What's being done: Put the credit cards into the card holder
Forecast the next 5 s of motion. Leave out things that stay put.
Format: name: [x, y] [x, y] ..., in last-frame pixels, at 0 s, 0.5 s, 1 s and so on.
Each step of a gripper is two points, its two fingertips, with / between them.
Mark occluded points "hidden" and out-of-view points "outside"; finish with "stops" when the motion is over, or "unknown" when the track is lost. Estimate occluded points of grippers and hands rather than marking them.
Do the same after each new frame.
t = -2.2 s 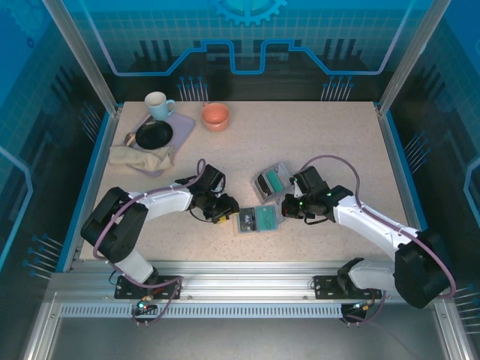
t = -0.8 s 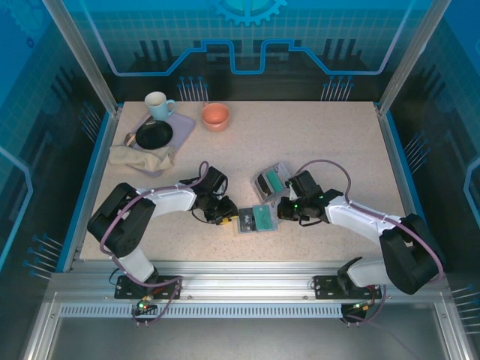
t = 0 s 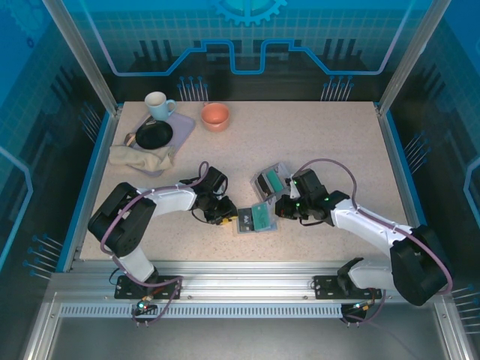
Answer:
white credit card: [271, 207] [279, 211] [275, 209] [273, 209] [273, 209] [271, 208] [267, 206] [263, 207] [259, 207] [260, 209] [265, 211]
robot's right gripper: [276, 210]/[276, 210] [283, 212]/[284, 212] [280, 212]/[280, 212] [277, 212]/[278, 212] [278, 212]/[278, 212] [276, 210]/[277, 210] [273, 206]/[273, 206] [266, 206]/[267, 206] [260, 204]/[261, 204] [266, 208]/[266, 208] [271, 216]/[271, 216]

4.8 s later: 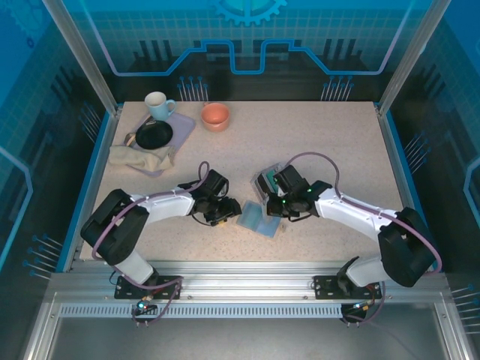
white credit card: [265, 211] [264, 212] [265, 212] [264, 213] [264, 214] [261, 216] [260, 216] [260, 216] [257, 218] [254, 219] [253, 220]
robot's left gripper: [226, 220]/[238, 215] [233, 220]/[240, 217] [240, 226]/[245, 224] stops
robot's right gripper: [270, 210]/[270, 210] [269, 215]/[269, 215] [270, 214]/[270, 214] [269, 213]/[269, 213] [271, 215]/[271, 215] [268, 215]/[268, 215] [264, 217]/[264, 217] [267, 218]/[267, 218] [262, 220]/[262, 220] stops

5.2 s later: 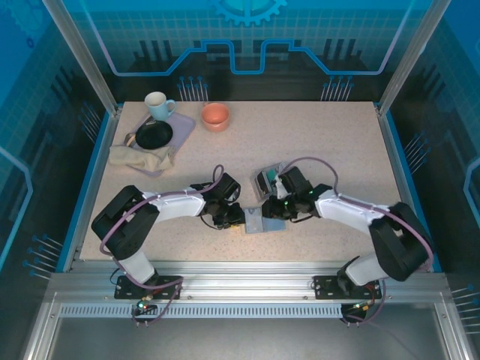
robot's left gripper: [238, 224]/[242, 223] [229, 209]/[239, 205] [228, 198]/[239, 191] [223, 202]/[233, 194] stops
robot's right gripper: [263, 213]/[267, 214] [268, 174]/[277, 171] [261, 182]/[269, 178] [262, 183]/[269, 178] [265, 181]/[269, 178] [268, 178]/[268, 178] [265, 180]/[272, 176] [266, 183]/[273, 178] [269, 180]/[274, 177] [271, 177]/[273, 176] [273, 174]/[273, 174]

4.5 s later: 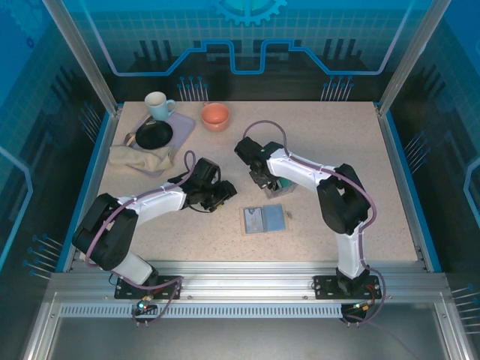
clear plastic card box: [277, 179] [278, 179] [279, 178] [277, 179] [269, 184] [268, 184] [269, 183] [272, 182] [275, 181] [274, 182] [270, 184]
black credit card: [269, 182] [269, 182] [270, 181] [269, 182] [260, 187] [259, 187] [261, 186] [265, 185] [267, 184] [267, 185] [263, 187]
robot's right gripper: [271, 177]/[273, 176] [273, 174]/[273, 174] [276, 181]/[283, 177] [271, 182]/[275, 180] [261, 187]/[269, 183] [260, 186]/[268, 181] [262, 185]/[269, 180] [265, 182]/[268, 179] [265, 181]/[268, 179] [271, 179]/[274, 177] [268, 180]/[270, 179]

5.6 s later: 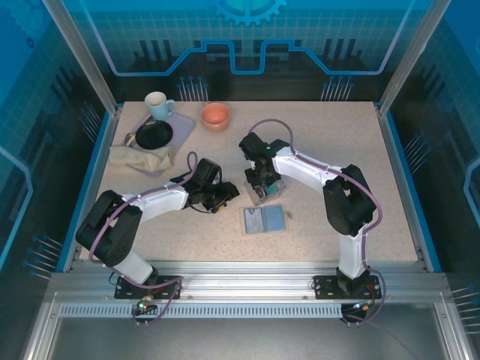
clear plastic card box: [265, 186] [270, 184] [271, 184] [272, 183] [273, 183] [277, 181] [277, 181] [277, 180] [270, 184] [262, 189] [263, 188]
black credit card: [258, 189] [263, 187] [263, 187] [264, 186] [266, 186] [269, 184] [269, 184] [270, 183] [262, 187] [254, 192] [256, 191]
robot's right gripper: [257, 184]/[260, 183] [264, 184]/[270, 181] [264, 186]/[271, 182] [266, 185]/[273, 179] [268, 181]/[272, 178] [270, 178]/[272, 177] [269, 177]/[273, 174] [272, 183]/[278, 179] [261, 187]/[265, 186] [252, 189]/[260, 185] [255, 189]/[263, 184]

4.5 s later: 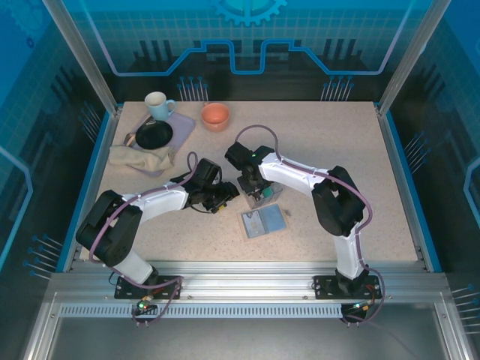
clear plastic card box: [262, 189] [263, 188] [264, 187] [267, 186] [269, 185] [274, 182] stops
black credit card: [254, 192] [256, 191] [257, 190] [260, 189] [262, 188] [267, 185] [273, 178] [265, 173] [265, 173] [261, 195] [259, 217]
robot's left gripper: [225, 204]/[236, 196] [225, 204]/[236, 196] [225, 205]/[236, 197] [225, 205]/[236, 197] [225, 205]/[236, 197] [225, 205]/[236, 197] [236, 196]/[246, 186] [257, 178]/[262, 172] [260, 174]/[260, 174] [256, 195]/[256, 195] [256, 216]/[256, 216]
robot's right gripper: [253, 189]/[260, 185] [255, 189]/[263, 184] [258, 186]/[265, 180] [261, 183]/[265, 180] [262, 182]/[265, 180] [264, 180]/[264, 180] [281, 171]/[281, 171] [270, 167]/[270, 167] [271, 170]/[272, 170] [280, 193]/[292, 196] [279, 213]/[291, 213]

